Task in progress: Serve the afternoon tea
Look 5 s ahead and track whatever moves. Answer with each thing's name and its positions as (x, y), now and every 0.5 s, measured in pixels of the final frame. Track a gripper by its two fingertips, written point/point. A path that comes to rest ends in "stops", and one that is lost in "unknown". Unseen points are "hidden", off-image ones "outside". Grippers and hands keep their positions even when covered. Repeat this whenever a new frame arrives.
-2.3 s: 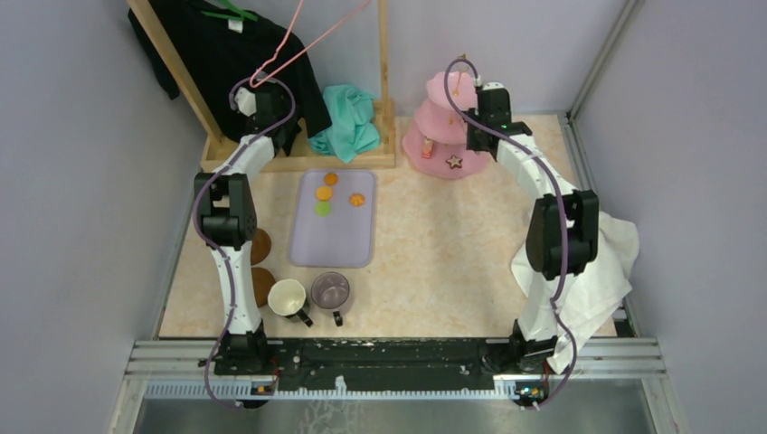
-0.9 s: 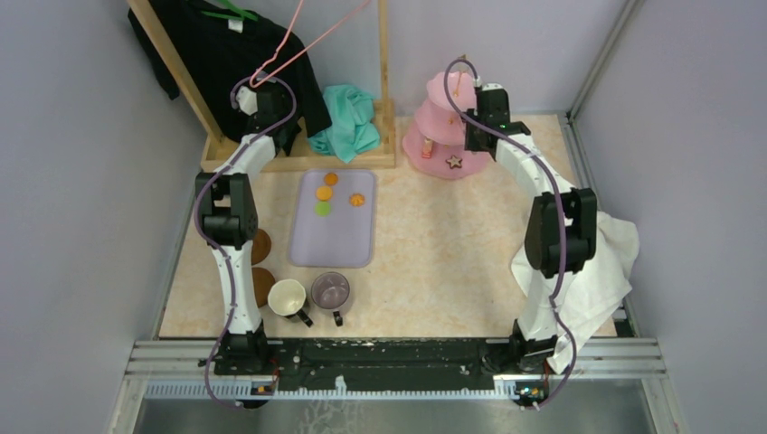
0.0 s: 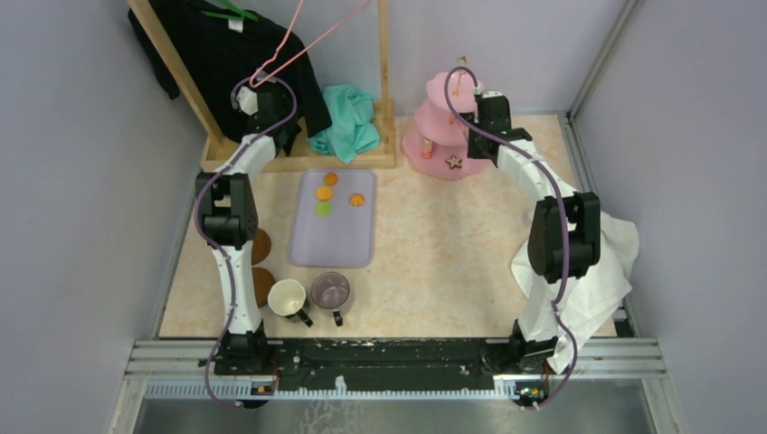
pink-tipped tongs: (471, 141) (473, 150) (473, 158) (452, 182) (421, 210) (411, 229) (410, 247) stops
robot's left gripper: (286, 126)/(298, 106) (289, 127)/(300, 107) (289, 130)/(301, 110) (290, 128)/(302, 108) (288, 132)/(300, 111) (289, 141)/(301, 121) (292, 141)/(302, 120) (288, 139)/(298, 118) (284, 135)/(295, 114) (280, 135)/(291, 114) (277, 139)/(288, 118)
robot's right gripper: (473, 151)/(476, 151) (476, 155)/(479, 155) (477, 162)/(481, 162) (459, 184)/(463, 183) (426, 208)/(429, 207) (423, 239)/(426, 237) (425, 264)/(433, 261) (415, 256)/(431, 247) (404, 206)/(425, 197) (411, 238)/(434, 225) (406, 252)/(426, 238)

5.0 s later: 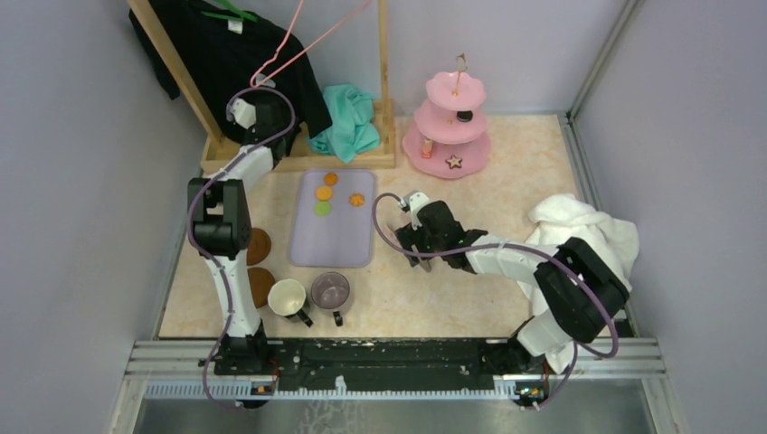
pink-tipped tongs: (411, 248) (411, 248) (411, 248) (412, 248) (394, 230) (375, 215) (360, 220) (351, 229) (346, 225) stops
robot's left gripper: (277, 139)/(288, 118) (274, 142)/(286, 121) (274, 151)/(285, 130) (273, 150)/(284, 129) (271, 150)/(281, 129) stops
robot's right gripper: (406, 251)/(426, 238) (405, 254)/(425, 241) (405, 254)/(421, 244) (411, 252)/(416, 249) (403, 238)/(407, 235) (374, 218)/(376, 216) (362, 225)/(367, 221) (353, 236)/(360, 229) (348, 230)/(356, 222) (342, 228)/(350, 220) (342, 226)/(348, 220)

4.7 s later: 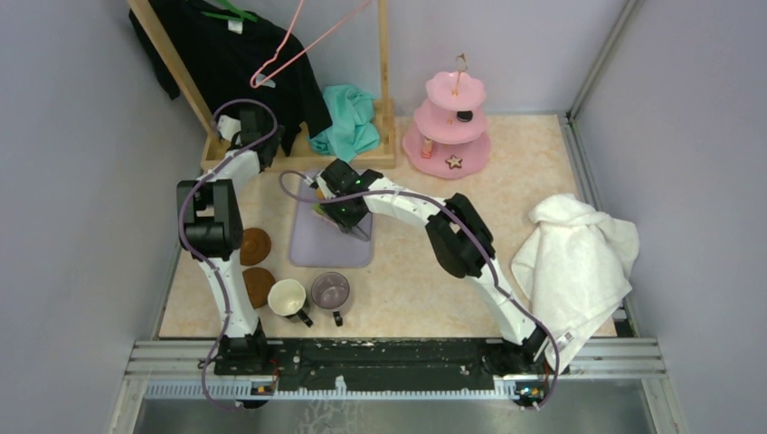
pink-tipped tongs: (343, 223) (343, 223) (347, 223) (364, 209) (393, 181) (408, 164) (424, 147) (433, 136) stops
green round cookie: (321, 209) (321, 209) (326, 210) (341, 189) (372, 152) (391, 136) (410, 121) (421, 110) stops
robot's right gripper: (343, 231)/(350, 223) (343, 226)/(349, 220) (351, 231)/(357, 225) (362, 220)/(369, 214) (399, 185)/(406, 181) (429, 162)/(437, 160) (430, 144)/(438, 142) (432, 139)/(440, 137) stops

